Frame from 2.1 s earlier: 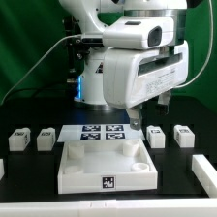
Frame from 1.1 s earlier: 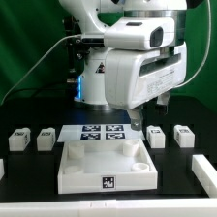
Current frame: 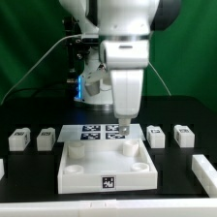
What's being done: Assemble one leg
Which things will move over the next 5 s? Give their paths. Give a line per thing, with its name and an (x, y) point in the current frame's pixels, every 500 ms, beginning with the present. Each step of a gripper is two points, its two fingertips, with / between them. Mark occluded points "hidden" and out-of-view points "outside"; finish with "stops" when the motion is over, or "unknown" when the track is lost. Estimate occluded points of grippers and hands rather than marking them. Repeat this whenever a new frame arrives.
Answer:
white square tabletop: (107, 165) (107, 165) (107, 165) (106, 165) (102, 164) (105, 165) (125, 174) (158, 182) stops
gripper: (124, 133)/(121, 121) (112, 144)/(110, 133) (106, 153)/(105, 141) (105, 149)/(105, 145) (105, 148)/(105, 147) (105, 148)/(105, 147) (124, 156)/(124, 154) (152, 163)/(151, 162) (151, 163)/(150, 162) (152, 167)/(149, 159) (153, 170)/(148, 156)

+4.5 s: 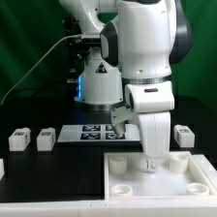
gripper: (152, 167)/(149, 159) (153, 170)/(148, 156) (151, 165)/(148, 152) (167, 137)/(176, 127) (174, 135)/(201, 128) (179, 132)/(207, 126) (173, 130)/(203, 125) (174, 131)/(204, 129) (175, 134)/(204, 132) (174, 137)/(202, 136) (179, 137)/(196, 136)

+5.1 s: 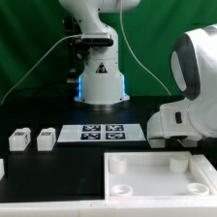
white table leg with tags: (186, 136) (186, 136) (187, 121) (188, 97) (188, 89) (179, 78) (200, 87) (204, 100) (206, 115) (205, 137) (204, 152)
gripper: (181, 137)/(194, 136) (181, 137)/(194, 136) (185, 122)/(198, 120) (181, 88)/(195, 85) (181, 82)/(196, 80) (163, 69)/(180, 68) (189, 79)/(209, 76) (193, 83)/(212, 81) (196, 106)/(215, 103) (193, 135)/(212, 132) (193, 146)/(212, 143)

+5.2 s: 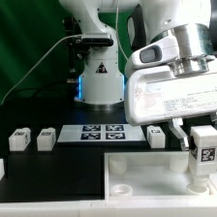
white table leg with tags: (204, 155) (202, 163) (202, 167) stops
gripper: (193, 149)/(212, 146) (192, 157)/(211, 154) (191, 161)/(210, 158) (190, 161)/(211, 158) (179, 163)/outside (178, 163)/outside (181, 125)/outside (187, 116)/outside (187, 120)/outside (180, 144)/outside (179, 161)/outside

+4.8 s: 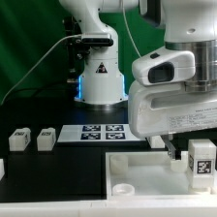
gripper: (180, 158)/outside (189, 160)/(215, 156) (192, 158)/(213, 159) (192, 158)/(208, 161) (200, 157)/(207, 163) (208, 159)/(205, 165) (203, 155)/outside (192, 157)/outside (197, 159)/outside (207, 160)/(215, 167) (208, 162)/(215, 168)

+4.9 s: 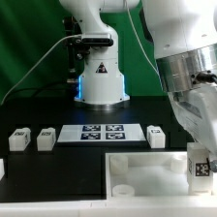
gripper: (209, 162)/(215, 168) (196, 158)/outside (179, 162)/outside (177, 165)/(215, 164) (189, 163)/(208, 166) (199, 164)/(208, 171) (205, 164)/(208, 172) (191, 155)/outside (183, 158)/outside (182, 163)/outside (190, 162)/(210, 166)

